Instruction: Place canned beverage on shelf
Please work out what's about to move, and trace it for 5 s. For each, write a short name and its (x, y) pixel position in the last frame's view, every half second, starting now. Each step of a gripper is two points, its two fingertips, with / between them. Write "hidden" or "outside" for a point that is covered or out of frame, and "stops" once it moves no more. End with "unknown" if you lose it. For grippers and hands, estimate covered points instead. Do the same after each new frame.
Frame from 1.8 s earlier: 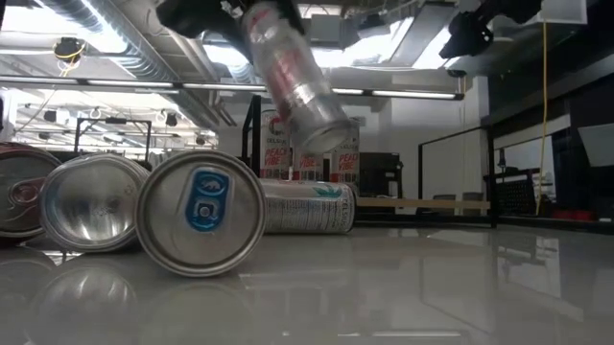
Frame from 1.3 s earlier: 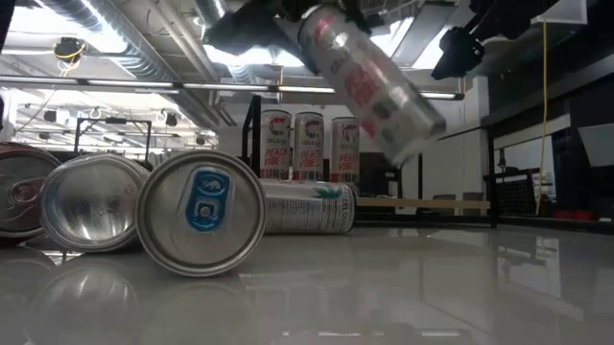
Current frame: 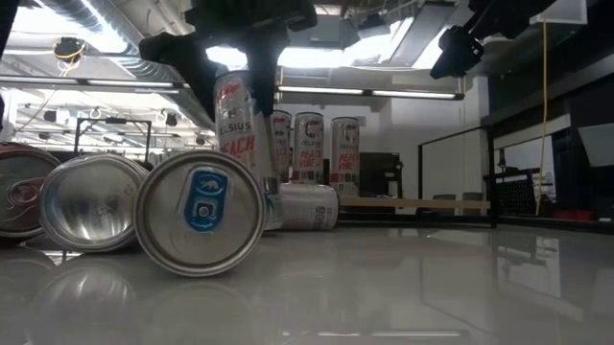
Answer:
Celsius Peach Vibe can: (248, 151) (247, 150) (251, 152) (259, 151) (257, 150) (260, 150) (261, 150) (266, 150) stops
robot's left gripper: (220, 121)/(259, 113) (215, 121)/(262, 111) (227, 119)/(276, 105) (231, 118)/(281, 102) (225, 116)/(276, 98) (229, 115)/(280, 96) (229, 115)/(280, 97) (235, 116)/(295, 91) (239, 101)/(303, 67) (244, 48)/outside (204, 24)/outside
robot's right gripper: (472, 35)/(432, 76) (471, 35)/(431, 76) (471, 35)/(432, 76) (471, 35)/(432, 76) (471, 35)/(432, 76) (471, 35)/(432, 76) (471, 35)/(432, 76) (471, 35)/(432, 76) (457, 16)/(419, 61) outside/(377, 32) outside/(300, 36)

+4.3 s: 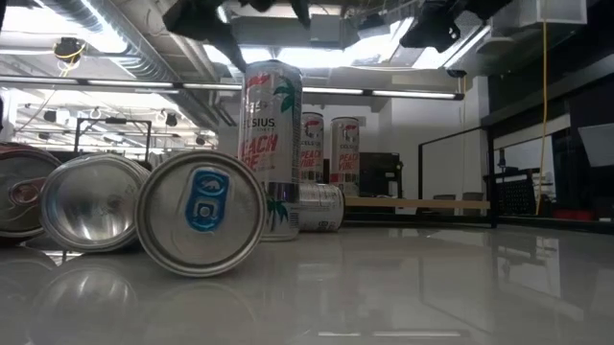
Celsius Peach Vibe can: (270, 150) (270, 150) (270, 150) (270, 150) (270, 150) (272, 151) (286, 146) (337, 117) (388, 88) (402, 115) (401, 139)
robot's left gripper: (246, 70)/(302, 27) (222, 30)/outside (192, 22)/outside (187, 25)/outside (187, 25)/outside (186, 25)/outside (187, 25)/outside (191, 24)/outside (200, 19)/outside stops
robot's right gripper: outside/(400, 42) outside/(326, 27) outside/(274, 41) (252, 31)/(278, 75) (250, 60)/(277, 96) (247, 87)/(275, 115) (265, 70)/(279, 94) (345, 3)/(342, 31) (382, 48)/(375, 63) (400, 89)/(394, 97) (393, 127)/(388, 132)

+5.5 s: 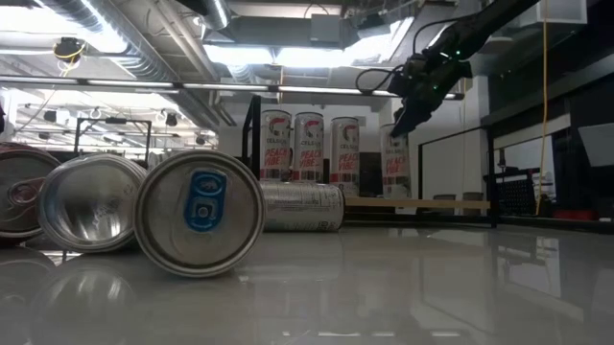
Celsius Peach Vibe can: (395, 162) (395, 162) (395, 162) (395, 162) (395, 162) (395, 162) (395, 162) (395, 162) (398, 163) (405, 163) (409, 163)
robot's right gripper: (391, 136)/(386, 142) (392, 139)/(387, 143) (396, 144)/(391, 149) (400, 141)/(395, 148) (391, 111)/(390, 117) (378, 100)/(384, 112) (368, 114)/(380, 115) (372, 130)/(386, 128) (383, 135)/(395, 133) (391, 137)/(403, 133) (398, 138)/(409, 132)

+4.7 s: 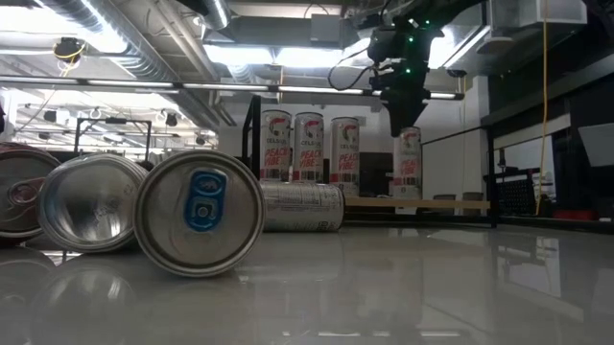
robot's left gripper: (208, 15)/outside (208, 15)/outside (208, 15)/outside (208, 15)/outside (207, 13)/outside (206, 11)/outside (202, 1)/outside (207, 76)/(213, 48) (238, 146)/(253, 128) (231, 178)/(246, 169) (242, 207)/(255, 203)
robot's right gripper: (394, 138)/(405, 134) (400, 139)/(411, 132) (401, 138)/(413, 131) (401, 132)/(413, 125) (386, 104)/(395, 102) (362, 62)/(358, 75) (348, 16)/(336, 48) outside/(358, 24) outside/(384, 5) outside/(384, 5) outside

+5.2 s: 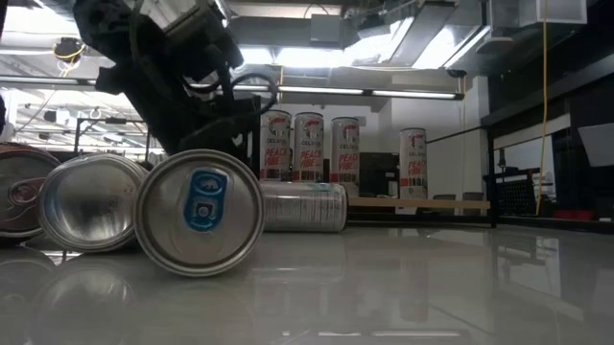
Celsius Peach Vibe can: (288, 207) (288, 207) (294, 199) (313, 157) (311, 105) (310, 54) (310, 12) (313, 4) stops
robot's left gripper: (239, 219)/(252, 218) (241, 222)/(250, 219) (242, 223)/(247, 218) (285, 168)/(295, 159) (312, 83)/(331, 78) (310, 28)/(334, 24) (311, 16)/(336, 9) (313, 2)/outside stops
robot's right gripper: outside outside outside/(380, 2) outside/(385, 4) outside outside outside outside outside outside outside

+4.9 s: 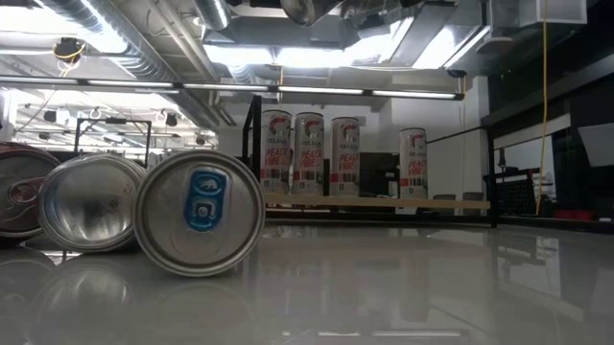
Celsius Peach Vibe can: (314, 0) (313, 0) (315, 1) (349, 21) (391, 60) (403, 102) (401, 131) (396, 153) (393, 157) stops
robot's left gripper: (312, 2)/outside (312, 3)/outside (312, 2)/outside (312, 3)/outside (312, 3)/outside (309, 17)/(339, 12) (307, 27)/(336, 24) stops
robot's right gripper: outside outside outside outside/(378, 9) (398, 25)/(402, 48) (406, 80)/(404, 92) (406, 108)/(400, 115) (401, 132)/(393, 137) (398, 136)/(389, 141) stops

